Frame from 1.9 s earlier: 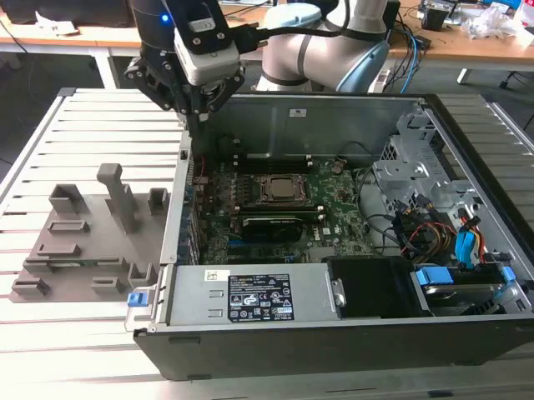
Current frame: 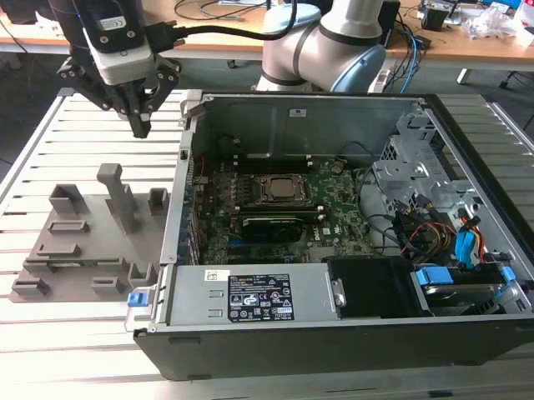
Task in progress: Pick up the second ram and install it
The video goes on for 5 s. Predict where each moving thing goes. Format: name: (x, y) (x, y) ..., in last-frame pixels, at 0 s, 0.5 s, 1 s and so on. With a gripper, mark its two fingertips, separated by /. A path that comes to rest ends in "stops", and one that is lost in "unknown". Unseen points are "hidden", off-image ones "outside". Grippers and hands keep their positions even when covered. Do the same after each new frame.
gripper: (138, 149)/(138, 149) (125, 149)/(124, 149) (108, 149)/(107, 149) (96, 150)/(95, 150) (83, 150)/(82, 150) (64, 151)/(64, 151) (56, 151)/(56, 151) (52, 158)/(51, 158) (49, 162)/(48, 162) (45, 168)/(45, 168) (44, 170)/(44, 170)

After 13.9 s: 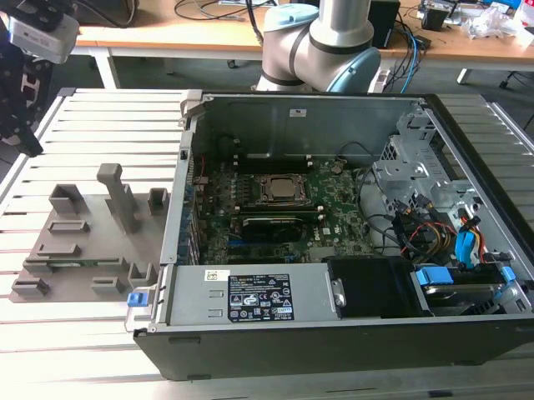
gripper: (36, 170)/(36, 170) (36, 170)/(35, 170) (35, 170)/(35, 170) (35, 170)/(34, 171) (34, 170)/(34, 171) (34, 171)/(34, 171) (34, 171)/(33, 171) (33, 171)/(33, 171) (33, 171)/(33, 172) (36, 165)/(30, 177) (37, 164)/(29, 181)

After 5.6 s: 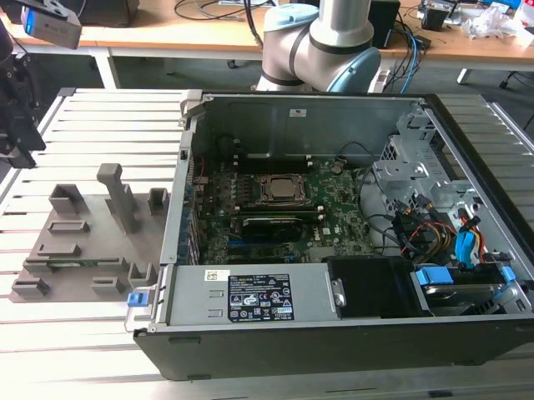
gripper: (39, 167)/(31, 184) (42, 171)/(34, 187) (43, 173)/(36, 189) (44, 174)/(37, 191) (46, 177)/(38, 193) (46, 178)/(39, 194) (48, 181)/(41, 197) (49, 183)/(42, 199) (50, 184)/(43, 200) stops

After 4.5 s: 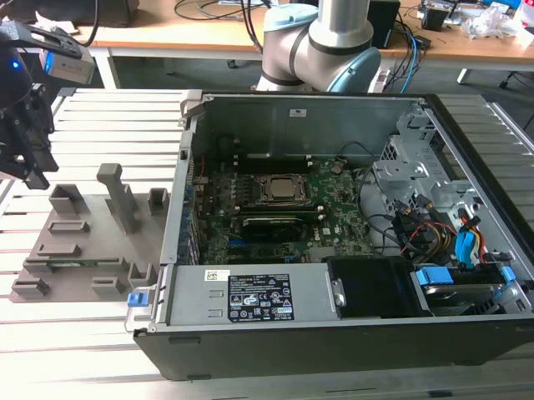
gripper: (52, 186)/(45, 202) (52, 187)/(45, 203) (53, 188)/(46, 204) (54, 190)/(47, 206) (55, 191)/(48, 207) (56, 193)/(50, 209) (57, 195)/(51, 210) (58, 196)/(52, 212) (60, 198)/(53, 214) stops

